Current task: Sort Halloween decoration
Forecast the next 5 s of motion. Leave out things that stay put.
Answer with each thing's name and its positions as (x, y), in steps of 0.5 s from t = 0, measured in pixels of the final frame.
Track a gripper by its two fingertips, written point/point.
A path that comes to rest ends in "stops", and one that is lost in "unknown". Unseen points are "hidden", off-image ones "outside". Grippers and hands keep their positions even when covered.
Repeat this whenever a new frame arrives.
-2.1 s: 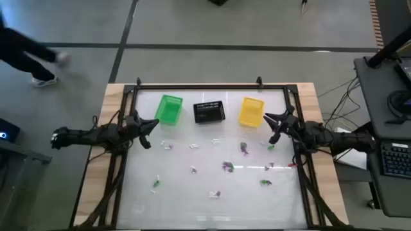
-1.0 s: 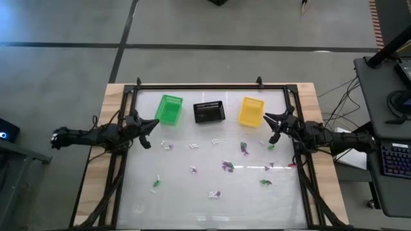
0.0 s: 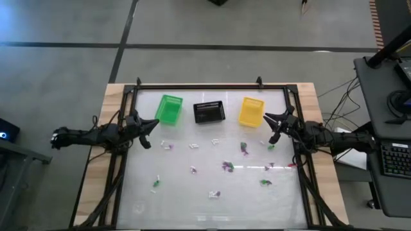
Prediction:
robot's left gripper: (159, 121)/(159, 121) (159, 121)/(159, 121) (159, 121)/(159, 121) (157, 117)/(157, 117) (151, 116)/(151, 116) (161, 120)/(161, 120) stops
robot's right gripper: (261, 118)/(262, 116) (261, 118)/(262, 116) (261, 118)/(262, 116) (261, 118)/(262, 116) (260, 118)/(261, 116) (255, 121)/(256, 120) (250, 124)/(252, 123) (246, 139)/(246, 136) (247, 153)/(247, 148) (248, 155)/(248, 151) (247, 155)/(247, 152)

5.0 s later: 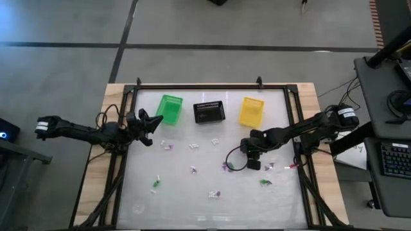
robot's left gripper: (164, 117)/(164, 117) (164, 117)/(164, 117) (164, 117)/(164, 117) (164, 117)/(164, 117) (164, 115)/(164, 115) (168, 115)/(168, 115) (171, 117)/(171, 117) (180, 127)/(180, 127) (189, 147)/(189, 147) (189, 144)/(189, 149) (190, 142)/(190, 148)
robot's right gripper: (247, 155)/(247, 152) (247, 154)/(247, 152) (247, 153)/(247, 153) (246, 156)/(246, 156) (218, 113)/(218, 113) (213, 108)/(214, 108) (211, 109)/(214, 104) (216, 121)/(218, 116) (223, 134)/(224, 128) (226, 141)/(226, 136) (225, 142)/(226, 137)

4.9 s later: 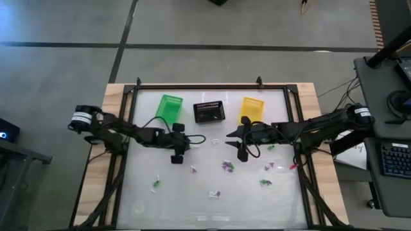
robot's left gripper: (190, 142)/(190, 148) (191, 145)/(190, 149) (189, 147)/(189, 147) (188, 142)/(188, 142) (165, 108)/(165, 108) (168, 107)/(169, 108) (168, 106)/(170, 108) (182, 115)/(183, 117) (187, 117)/(188, 121) stops
robot's right gripper: (225, 142)/(226, 137) (225, 142)/(226, 137) (226, 143)/(226, 137) (226, 143)/(227, 137) (226, 140)/(227, 135) (226, 140)/(227, 135) (226, 140)/(227, 135) (228, 152)/(229, 148) (251, 164)/(254, 162) (270, 172)/(272, 168) (266, 171)/(268, 168)

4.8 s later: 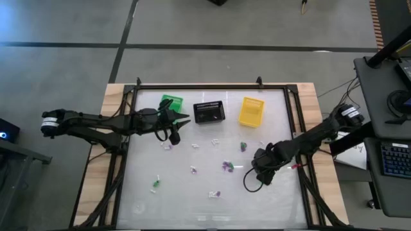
robot's left gripper: (189, 116)/(190, 120) (189, 116)/(190, 119) (189, 116)/(190, 119) (190, 116)/(191, 119) (190, 116)/(191, 119) (191, 117)/(192, 120) (193, 135)/(193, 138) (197, 142)/(197, 145) (189, 155)/(189, 158) (168, 154)/(168, 157) (165, 148)/(166, 153)
robot's right gripper: (268, 172)/(270, 168) (266, 170)/(267, 169) (260, 165)/(260, 165) (226, 141)/(226, 141) (212, 108)/(212, 108) (212, 107)/(214, 106) (213, 118)/(215, 114) (220, 141)/(220, 136) (223, 148)/(223, 143) stops

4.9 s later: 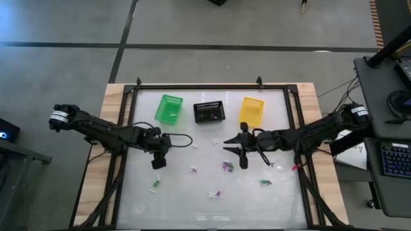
robot's left gripper: (165, 149)/(166, 153) (165, 145)/(166, 150) (166, 145)/(166, 151) (166, 147)/(166, 150) (164, 146)/(164, 146) (171, 118)/(171, 118) (168, 107)/(168, 107) (168, 105)/(170, 107) (171, 101)/(173, 104) (179, 103)/(180, 107) (180, 102)/(180, 106)
robot's right gripper: (223, 148)/(223, 143) (223, 148)/(223, 143) (223, 148)/(224, 143) (223, 148)/(224, 143) (223, 148)/(224, 143) (223, 145)/(224, 140) (223, 127)/(225, 123) (224, 117)/(226, 113) (222, 122)/(223, 119) (245, 147)/(248, 145) (263, 151)/(266, 148)

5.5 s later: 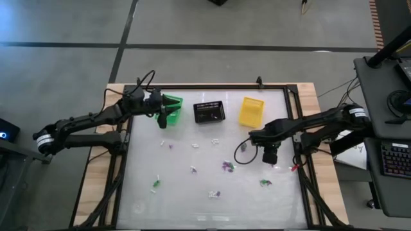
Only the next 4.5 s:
robot's right gripper: (269, 150)/(269, 146) (272, 152)/(272, 144) (274, 150)/(274, 143) (272, 150)/(272, 147) (271, 149)/(271, 149) (252, 143)/(252, 143) (255, 145)/(255, 145) (261, 150)/(265, 148) (260, 151)/(263, 149) (261, 151)/(261, 151)

